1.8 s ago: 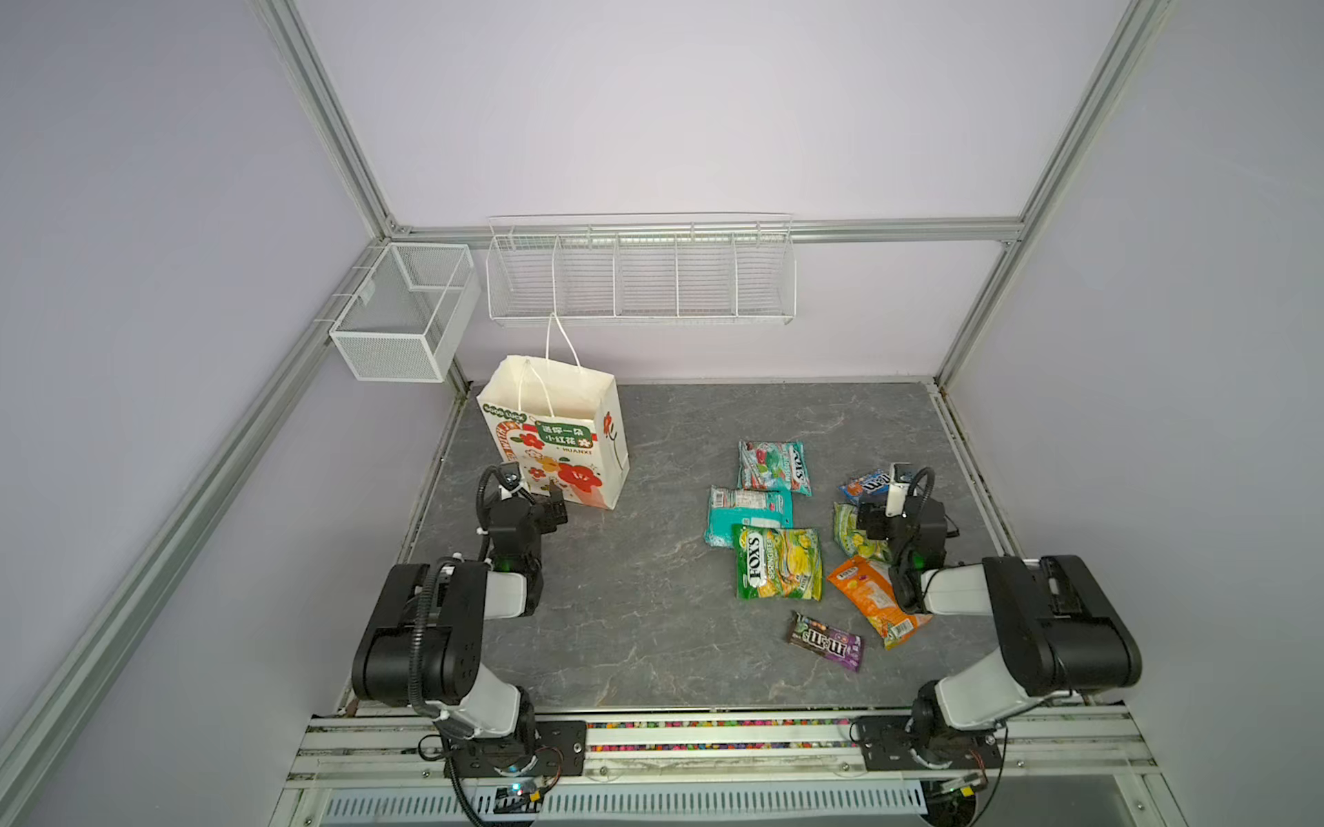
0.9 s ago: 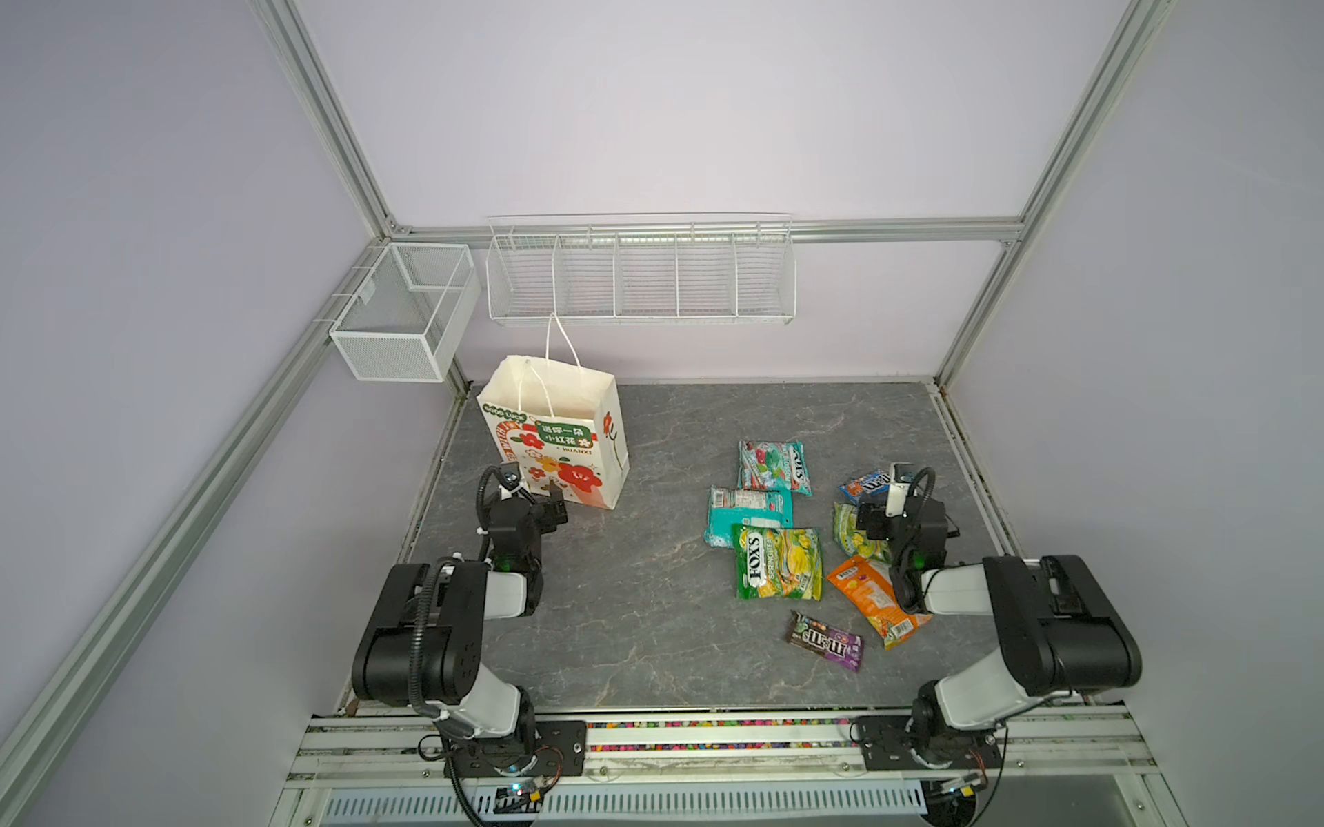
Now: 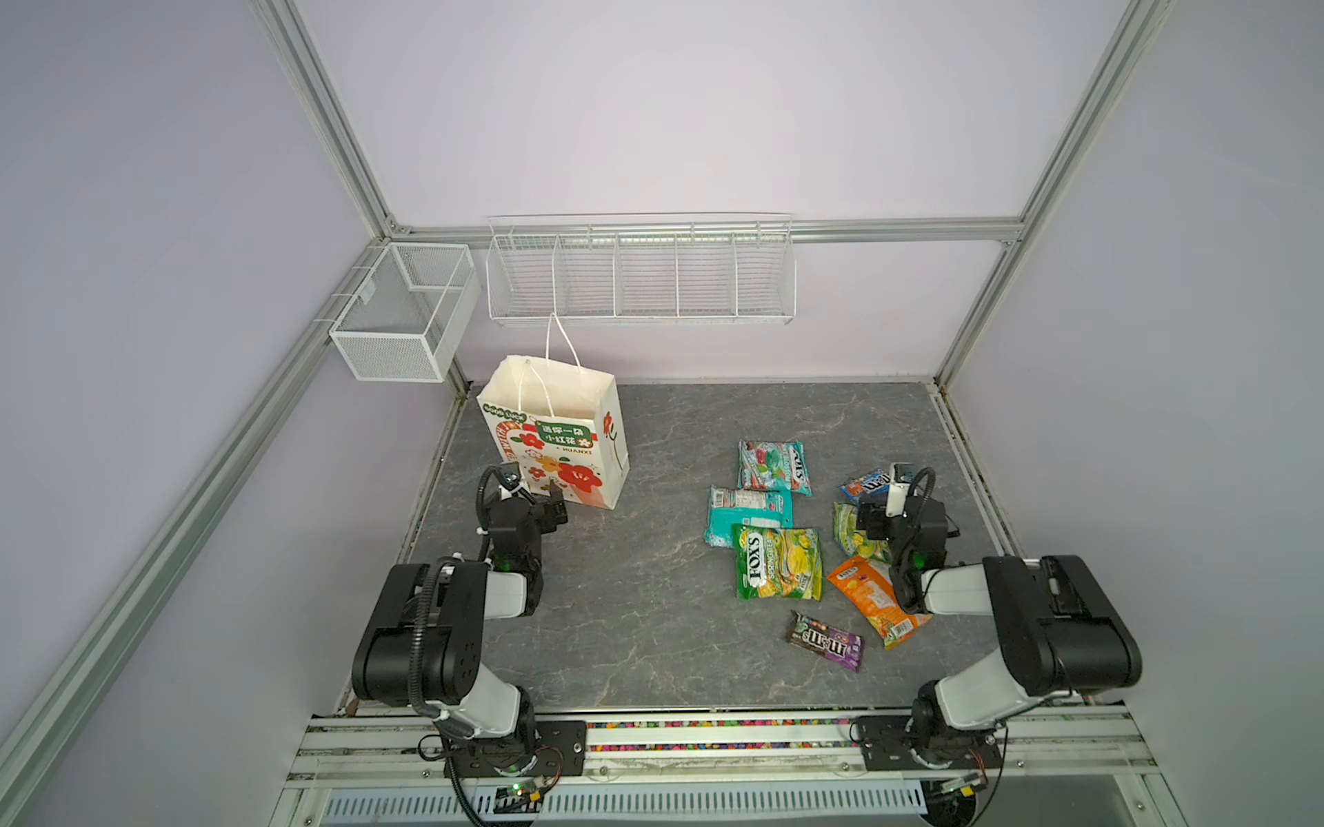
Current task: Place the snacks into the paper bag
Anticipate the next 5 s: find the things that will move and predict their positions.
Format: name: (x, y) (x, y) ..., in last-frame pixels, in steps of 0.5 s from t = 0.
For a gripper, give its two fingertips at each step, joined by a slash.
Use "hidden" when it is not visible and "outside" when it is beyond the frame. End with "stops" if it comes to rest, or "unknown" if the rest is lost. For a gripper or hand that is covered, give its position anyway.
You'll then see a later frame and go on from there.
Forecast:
left gripper: (552, 484)/(559, 492) (552, 484)/(559, 492) (552, 484)/(559, 492) (531, 485)/(551, 487) (495, 454)/(521, 449) (480, 455)/(506, 449) (490, 475)/(516, 467) (504, 490)/(527, 481) (511, 489)/(535, 478) (523, 442)/(548, 434) (531, 396)/(557, 394)
right gripper: (861, 509)/(869, 507) (861, 509)/(869, 507) (861, 509)/(869, 507) (861, 509)/(869, 507) (861, 510)/(871, 507) (859, 517)/(878, 511) (874, 503)/(898, 501) (894, 483)/(922, 487) (922, 516)/(952, 525) (934, 545)/(966, 555) (934, 546)/(967, 556)

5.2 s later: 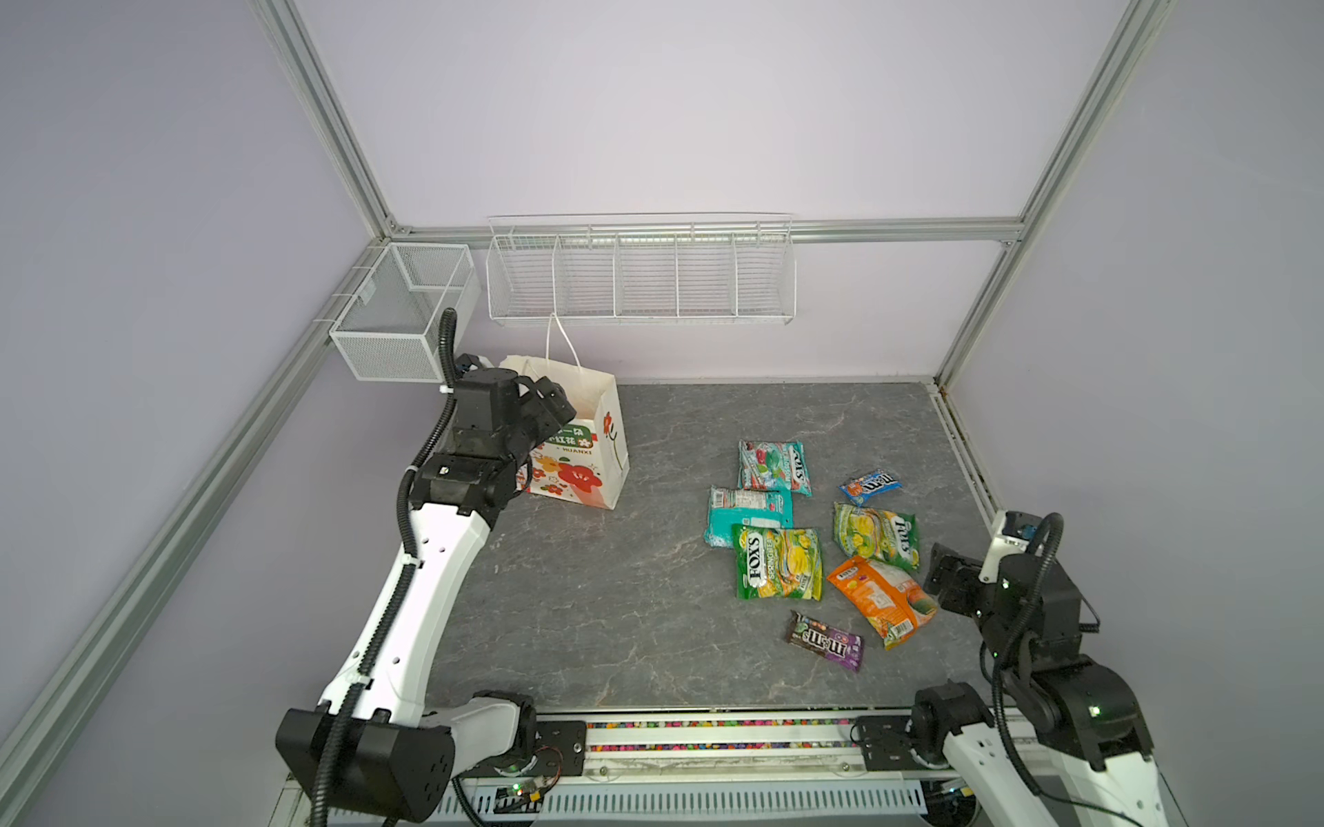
white paper bag with flower print: (556, 432) (556, 432) (559, 432) (572, 426) (592, 430) (612, 442) (640, 464) (650, 489) stops
left gripper: (532, 385)/(559, 385) (541, 396)/(573, 408) (548, 405)/(585, 428) (546, 401)/(575, 420) (546, 404)/(572, 425) (558, 408)/(582, 434) (577, 429)/(599, 450) (589, 453)/(610, 471) (595, 461)/(617, 478) (604, 461)/(630, 474) (590, 478)/(620, 470)

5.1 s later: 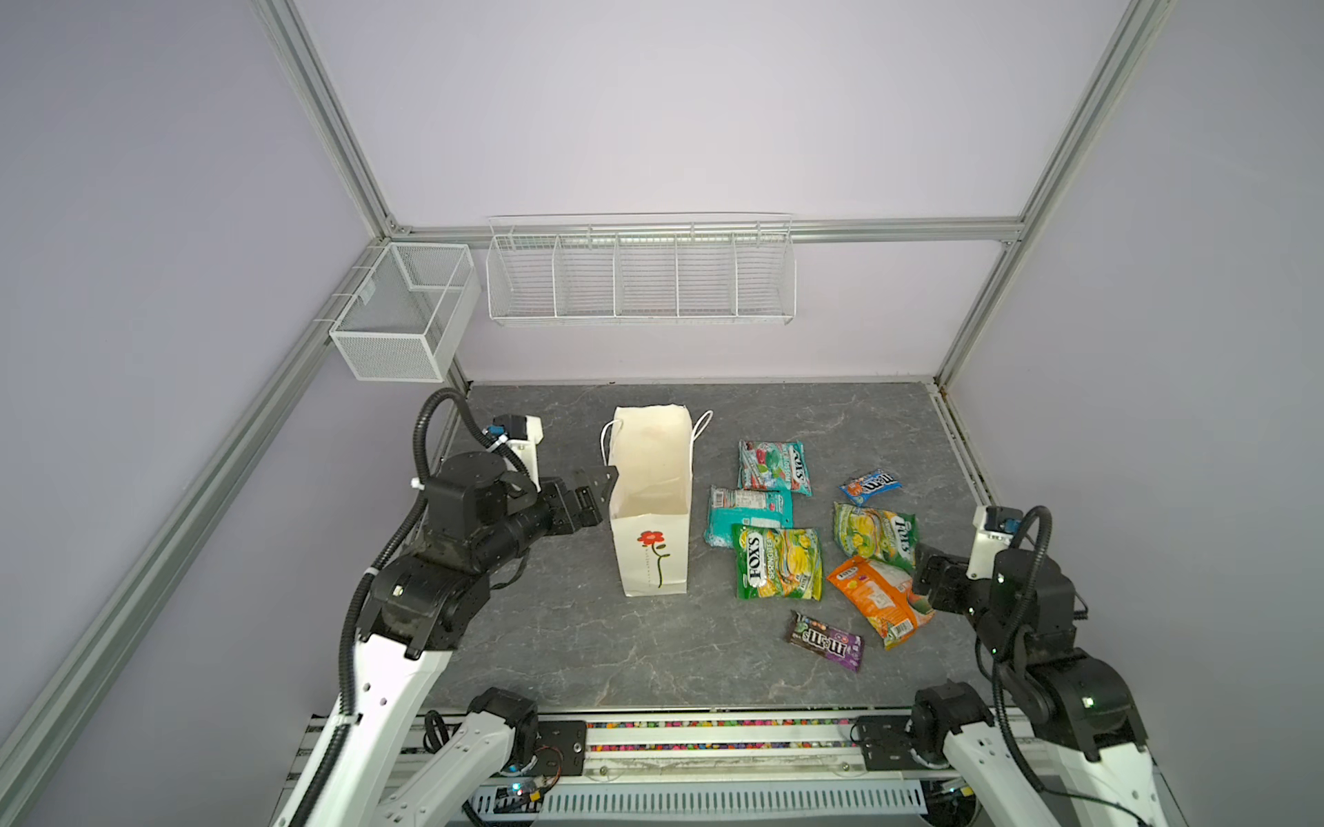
purple M&M's packet: (823, 641) (823, 641) (823, 641) (823, 641) (823, 641) (823, 643) (821, 643) (817, 635) (813, 618) (808, 602) (799, 573)
left gripper: (585, 482)/(616, 469) (534, 515)/(585, 517) (525, 542)/(581, 546) stops
right gripper: (916, 548)/(952, 554) (856, 550)/(894, 535) (815, 589)/(846, 566) (784, 635)/(811, 614) (780, 647)/(807, 620) (786, 647)/(805, 624) (792, 639)/(801, 629) (786, 626)/(794, 618) (783, 605)/(793, 597) (781, 583)/(791, 576) (772, 552)/(783, 546)

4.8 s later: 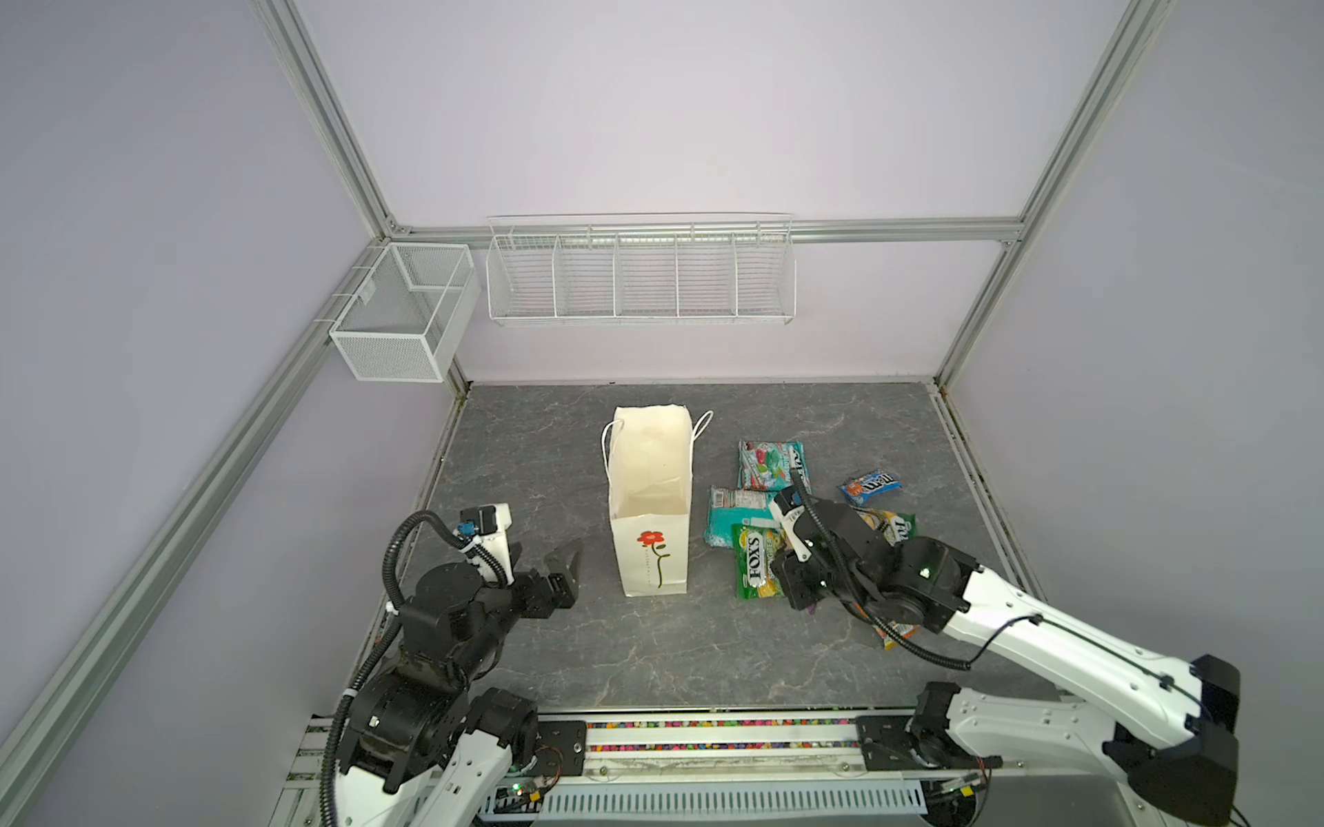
purple M&M's packet: (803, 587) (792, 553) (775, 519) (747, 481) (717, 454) (692, 442) (671, 440) (656, 441) (658, 444) stops
right gripper: (776, 566)/(786, 560) (767, 530)/(777, 524) (752, 502)/(762, 495) (724, 473)/(734, 467) (693, 449)/(703, 443) (667, 436)/(677, 430) (648, 431)/(658, 425) stops

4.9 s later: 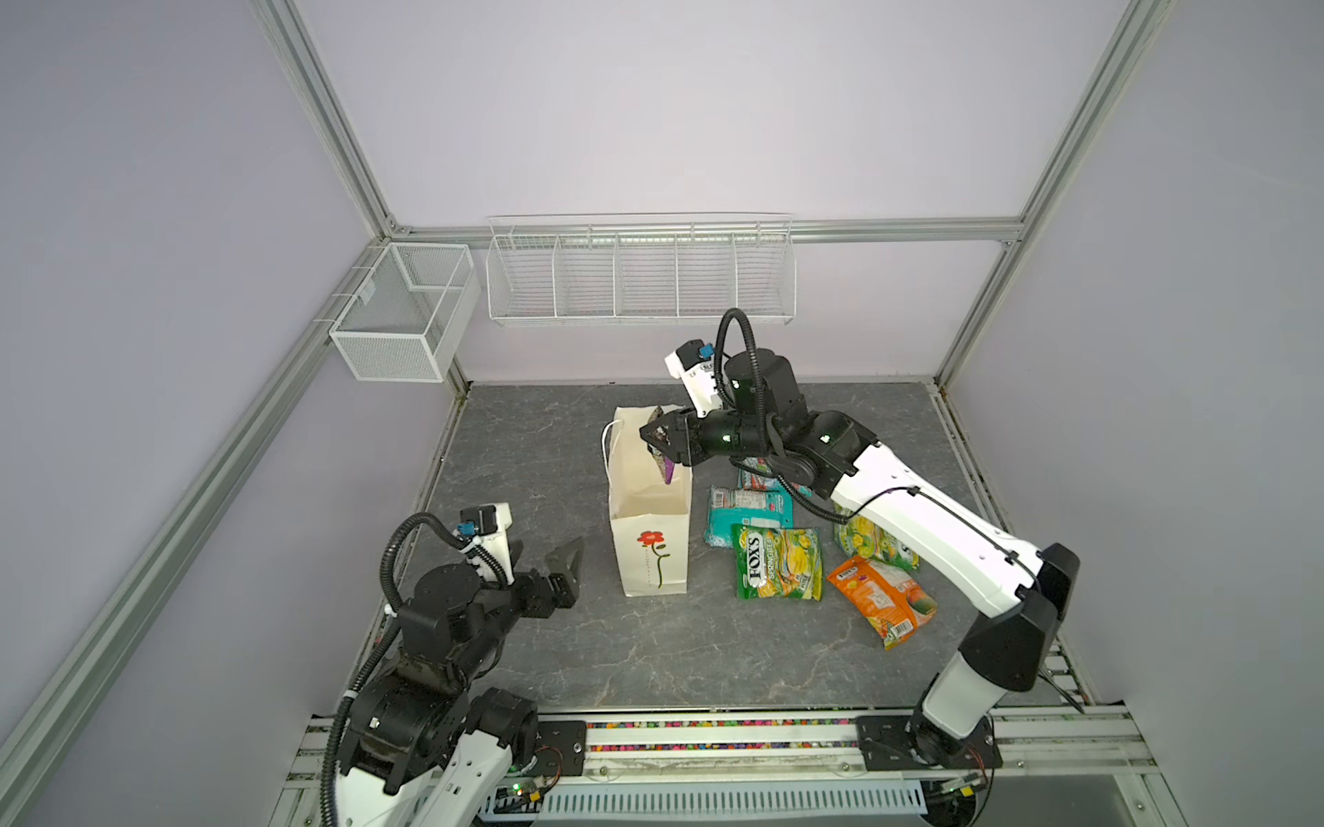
left gripper: (521, 542)/(583, 540) (521, 542)/(583, 540) (521, 542)/(583, 540) (528, 542)/(588, 543) (537, 529)/(594, 537) (578, 512)/(631, 528) (669, 520)/(715, 539) (760, 528)/(798, 551) (810, 535)/(841, 561) (796, 540)/(822, 566) (781, 543)/(804, 571)
right gripper: (639, 432)/(650, 426) (638, 435)/(650, 431) (637, 439)/(664, 424) (653, 447)/(688, 425) (685, 456)/(724, 433) (736, 466)/(778, 446) (787, 477)/(834, 460) (838, 489)/(891, 473) (869, 498)/(926, 485) (870, 503)/(928, 495) (872, 506)/(930, 500)

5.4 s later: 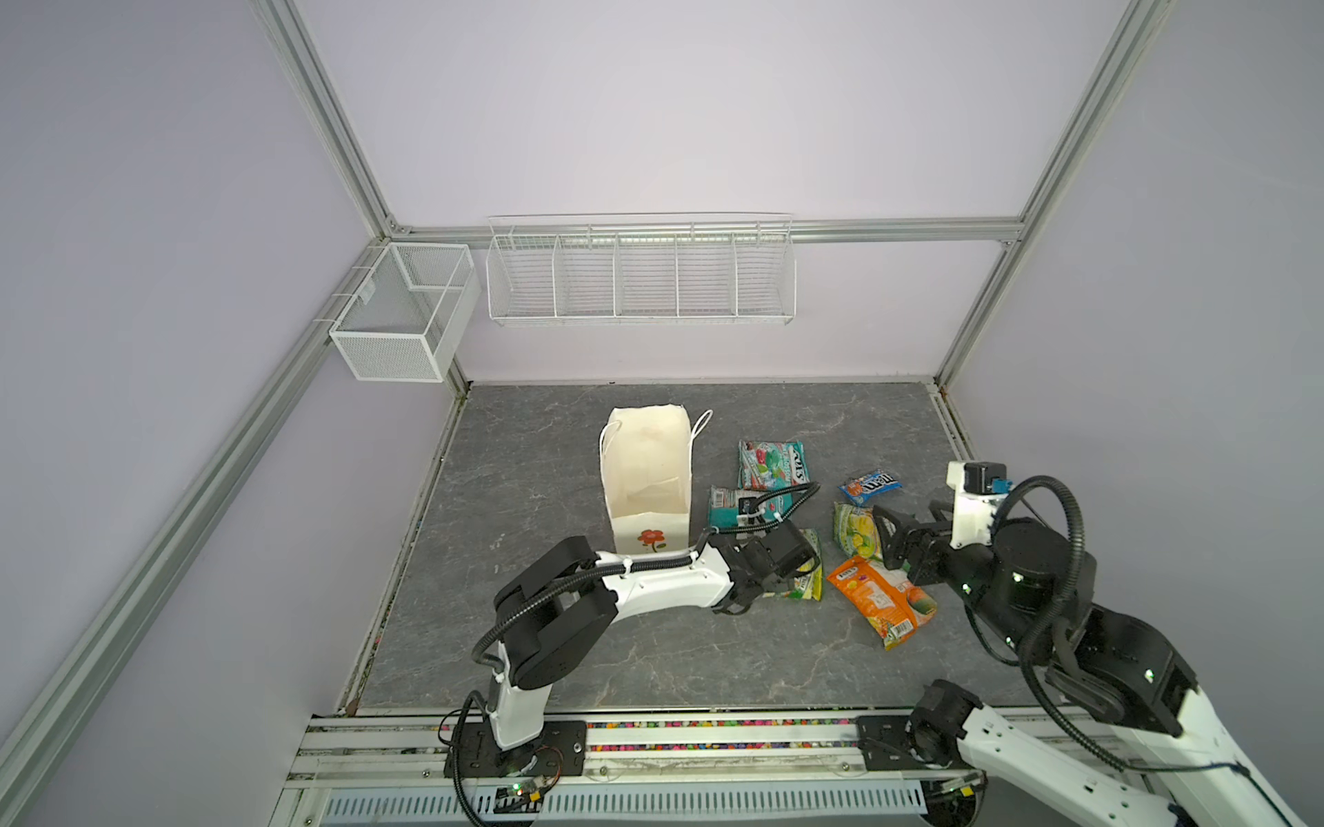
green and yellow Fox's candy bag: (778, 562) (778, 562) (778, 562) (779, 562) (783, 562) (786, 556) hidden hidden hidden hidden (790, 467)
left gripper: (770, 546)/(790, 575) (761, 548)/(782, 575) (765, 554)/(780, 569) (771, 558)/(778, 565) (779, 554)/(785, 560) (792, 540)/(799, 546) (800, 525)/(807, 532) (808, 511)/(814, 517) (808, 495)/(814, 501) (795, 475)/(801, 481) (784, 459)/(790, 465)
right gripper: (873, 509)/(931, 502) (873, 509)/(931, 504) (873, 509)/(931, 504) (873, 510)/(931, 506) (873, 512)/(931, 508) (877, 515)/(933, 511) (876, 525)/(930, 522) (874, 535)/(927, 533) (871, 544)/(923, 542) (866, 550)/(918, 549) (863, 554)/(914, 554)

